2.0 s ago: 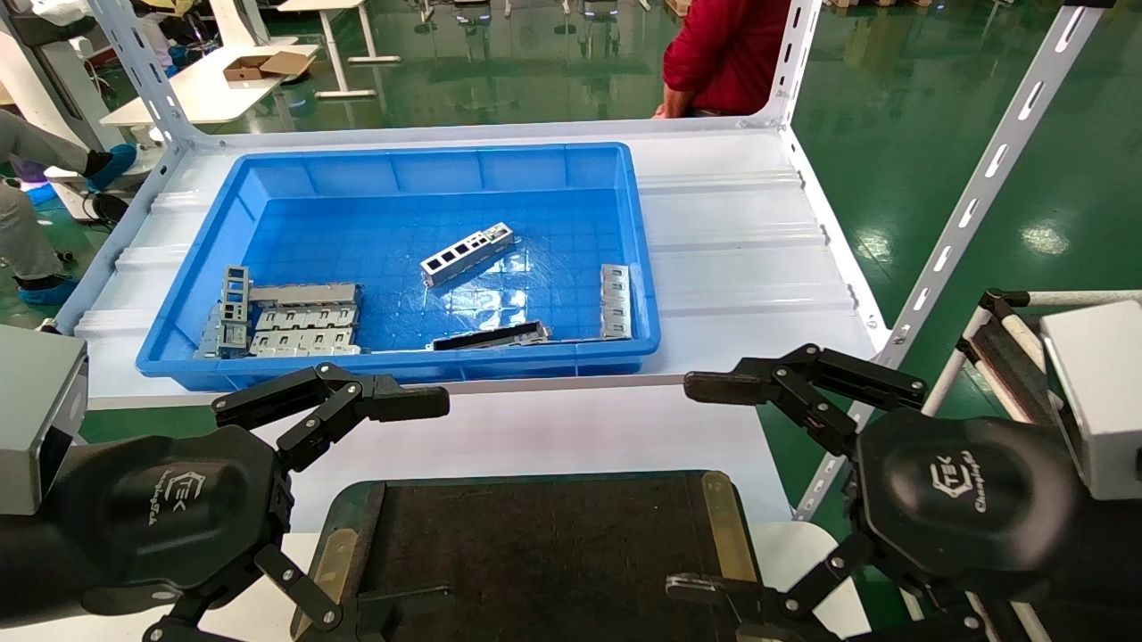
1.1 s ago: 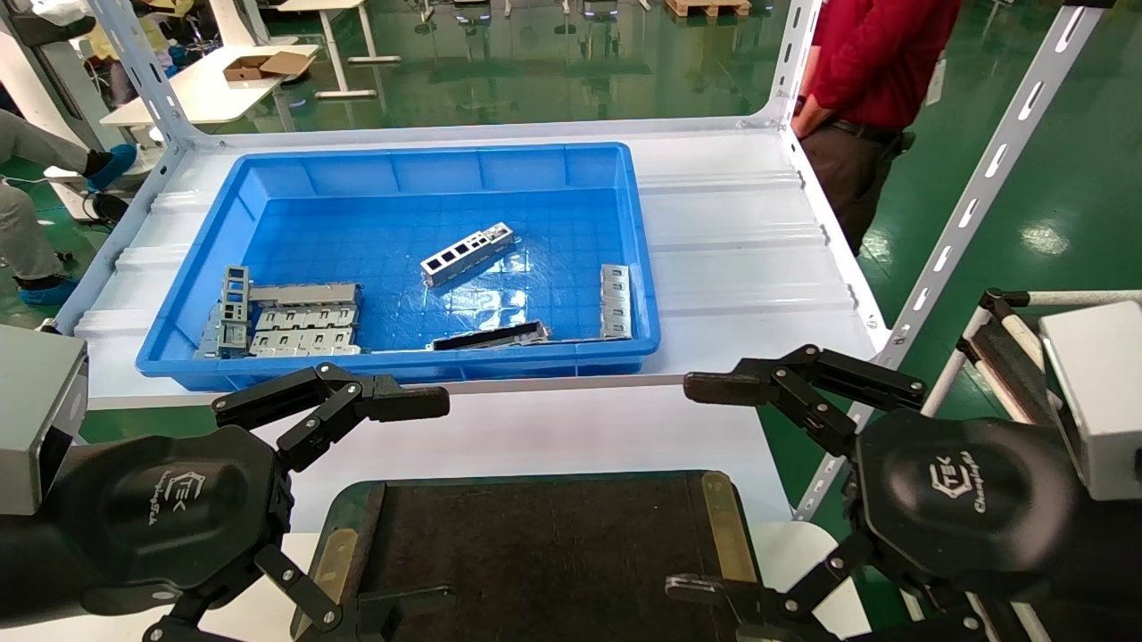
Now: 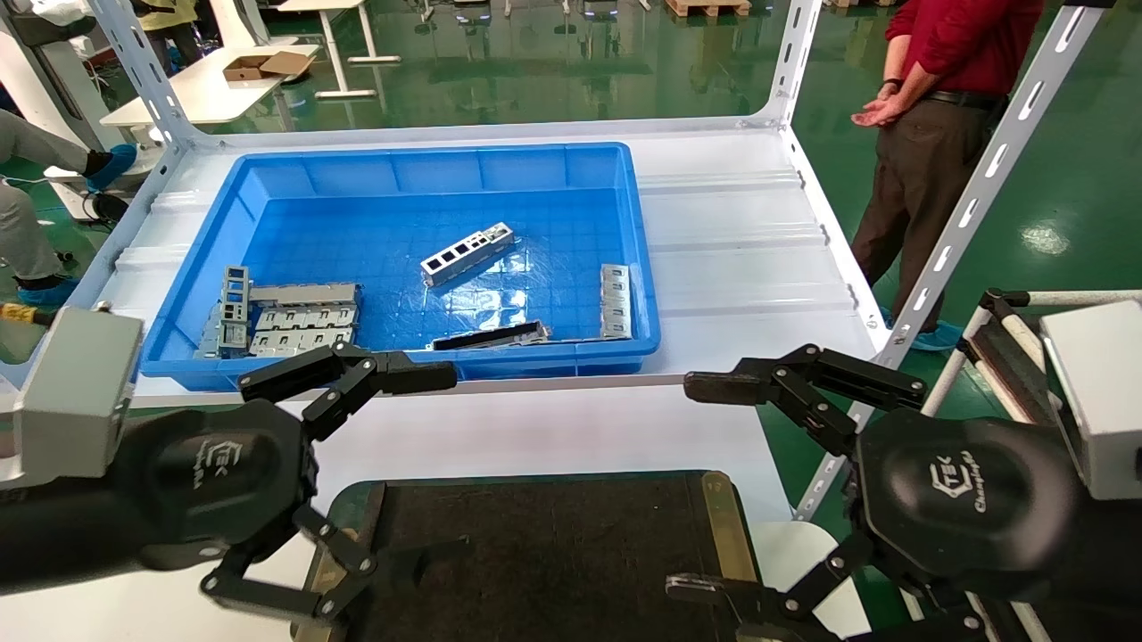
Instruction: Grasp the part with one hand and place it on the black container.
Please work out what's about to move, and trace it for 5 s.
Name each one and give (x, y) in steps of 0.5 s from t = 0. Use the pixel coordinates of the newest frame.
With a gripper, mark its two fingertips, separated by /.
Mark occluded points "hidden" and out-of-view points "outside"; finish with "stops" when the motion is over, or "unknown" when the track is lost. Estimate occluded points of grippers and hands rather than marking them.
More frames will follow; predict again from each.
perforated silver metal bracket: (468, 255) (468, 255) (468, 255) (468, 255) (468, 255) (468, 255) (468, 255) (466, 254) (460, 242) (481, 196) (539, 162)
robot's left gripper: (412, 512)/(407, 373) (451, 420)/(428, 314) (479, 333)/(444, 253) (487, 256)/(444, 199) (480, 239)/(432, 196) (468, 250)/(418, 216) (463, 262)/(413, 233) (454, 268)/(418, 248) (443, 262)/(427, 253) (442, 208)/(431, 201) (506, 178)/(496, 167)
robot's right gripper: (693, 561)/(701, 406) (693, 561)/(701, 406) (693, 561)/(701, 406) (693, 561)/(701, 406) (693, 561)/(701, 406) (693, 561)/(701, 406) (691, 558)/(699, 408) (678, 536)/(687, 421) (667, 499)/(671, 448) (666, 479)/(667, 466) (666, 476)/(666, 469)

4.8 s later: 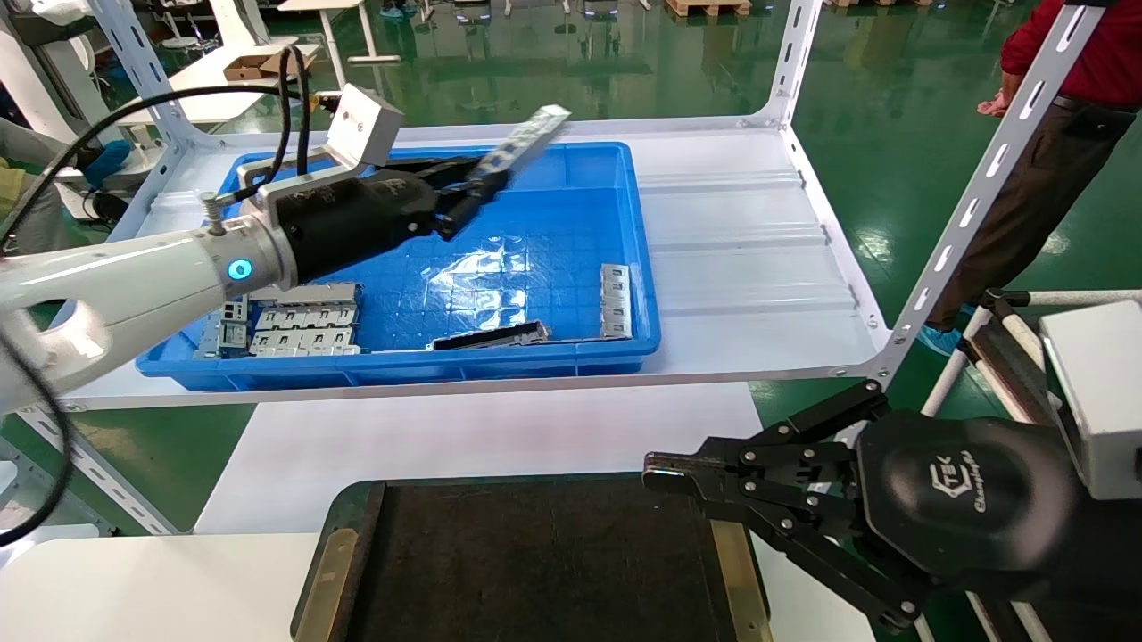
perforated silver metal bracket: (519, 148) (567, 184) (603, 362) (609, 501) (605, 544) (580, 522) (559, 507) (554, 502) (545, 510) (535, 520) (530, 525)
robot's left gripper: (484, 177)/(474, 168) (508, 215)/(500, 201) (532, 391)/(527, 374) (566, 562)/(559, 548) (576, 575)/(566, 568) (567, 546)/(555, 546) (550, 534)/(539, 535) (544, 531)/(533, 533) (534, 542)/(523, 544) (527, 552)/(516, 554) (522, 557)/(511, 560)

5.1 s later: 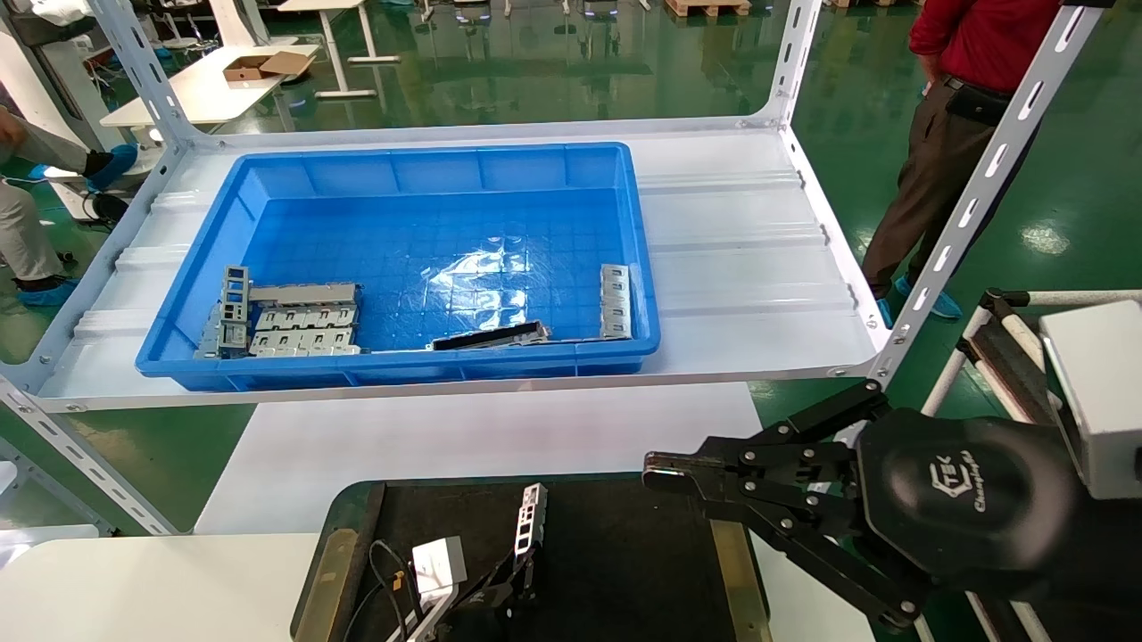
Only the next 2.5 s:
robot's left gripper: (522, 558)/(511, 560) (525, 556)/(509, 560) (527, 536)/(493, 542) (506, 546)/(455, 548) (452, 571)/(396, 560) (413, 579)/(359, 556)
robot's right gripper: (666, 477)/(666, 469) (666, 484)/(668, 461) (670, 514)/(676, 437) (684, 547)/(693, 414) (692, 560)/(701, 406) (693, 561)/(701, 406)

